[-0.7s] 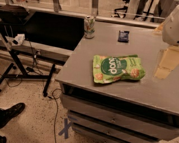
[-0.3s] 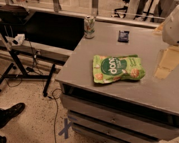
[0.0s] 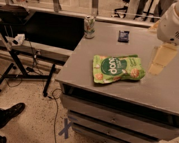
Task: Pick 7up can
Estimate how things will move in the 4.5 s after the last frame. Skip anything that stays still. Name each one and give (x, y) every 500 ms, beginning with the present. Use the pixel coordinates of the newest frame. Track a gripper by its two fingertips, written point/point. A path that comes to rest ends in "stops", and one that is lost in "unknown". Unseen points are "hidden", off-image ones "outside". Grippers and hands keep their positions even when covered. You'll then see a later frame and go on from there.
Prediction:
robot gripper with yellow fingers: (152, 75)/(149, 30) (126, 59)/(130, 24) (112, 50)/(119, 21) (102, 46)/(112, 21) (95, 42)/(105, 20) (89, 37)/(98, 19) (83, 33)/(92, 18) (79, 30)/(88, 18) (82, 29)/(87, 20) (86, 27)/(88, 21)

